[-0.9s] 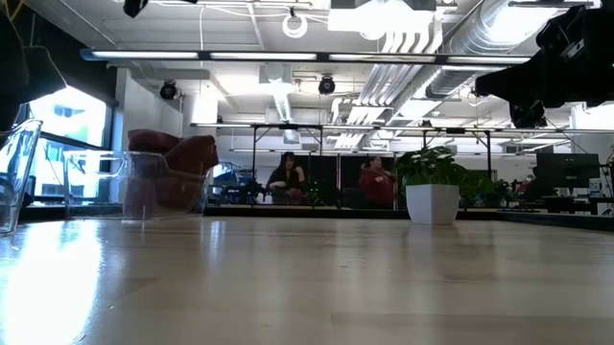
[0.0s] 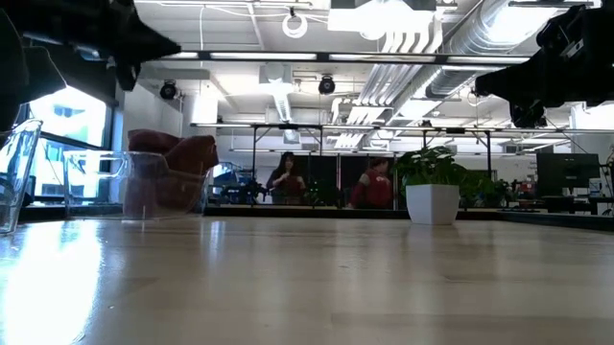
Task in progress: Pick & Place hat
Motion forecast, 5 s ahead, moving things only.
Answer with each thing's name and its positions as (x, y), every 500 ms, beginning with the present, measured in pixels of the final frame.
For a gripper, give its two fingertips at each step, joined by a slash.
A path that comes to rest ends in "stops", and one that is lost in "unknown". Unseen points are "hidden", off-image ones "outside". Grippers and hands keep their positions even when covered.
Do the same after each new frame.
robot's left gripper: (183, 43)/(183, 43) (173, 70)/(173, 69) (163, 60)/(162, 59) (163, 93)/(162, 93) stops
robot's right gripper: (476, 83)/(476, 83) (476, 82)/(476, 82) (476, 82)/(476, 82) (476, 84)/(476, 84) (476, 84)/(476, 84) (476, 84)/(476, 84) (476, 84)/(476, 84) (482, 83)/(482, 83) (490, 79)/(490, 80) stops

